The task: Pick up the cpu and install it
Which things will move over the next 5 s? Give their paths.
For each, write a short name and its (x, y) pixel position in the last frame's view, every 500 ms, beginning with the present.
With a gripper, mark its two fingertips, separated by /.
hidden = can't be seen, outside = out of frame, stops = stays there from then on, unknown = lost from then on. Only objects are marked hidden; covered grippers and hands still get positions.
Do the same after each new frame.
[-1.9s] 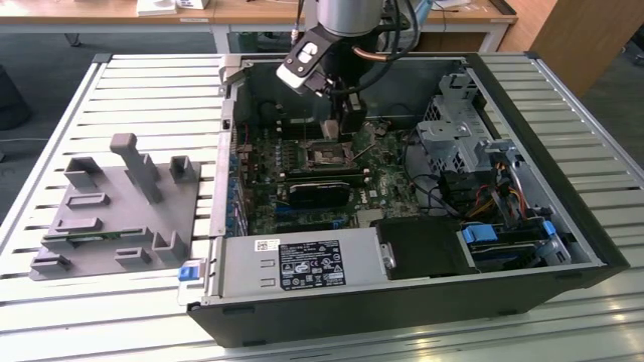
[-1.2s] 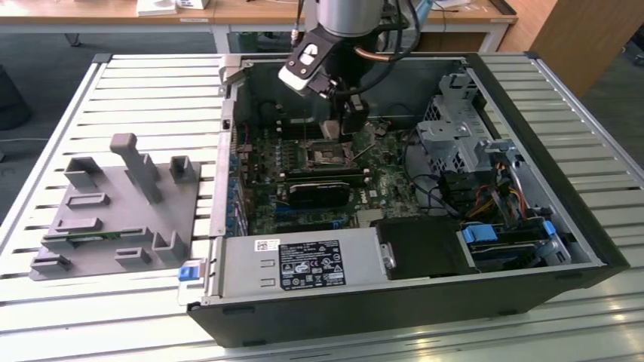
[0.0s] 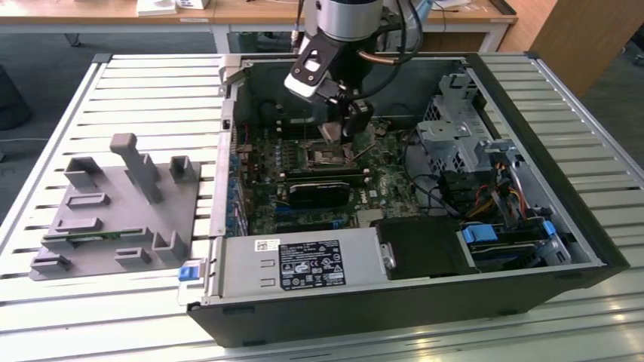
silver square CPU: (333, 131) (332, 133) (332, 135) (332, 137) (332, 139) (332, 140) (332, 141) stops
gripper: (344, 149)/(334, 131) (344, 151)/(334, 133) (342, 154)/(335, 135) (342, 155)/(336, 136) (342, 157)/(335, 138) (342, 158)/(335, 139) (342, 159)/(335, 140) (341, 159)/(335, 140) (339, 159)/(334, 141) stops

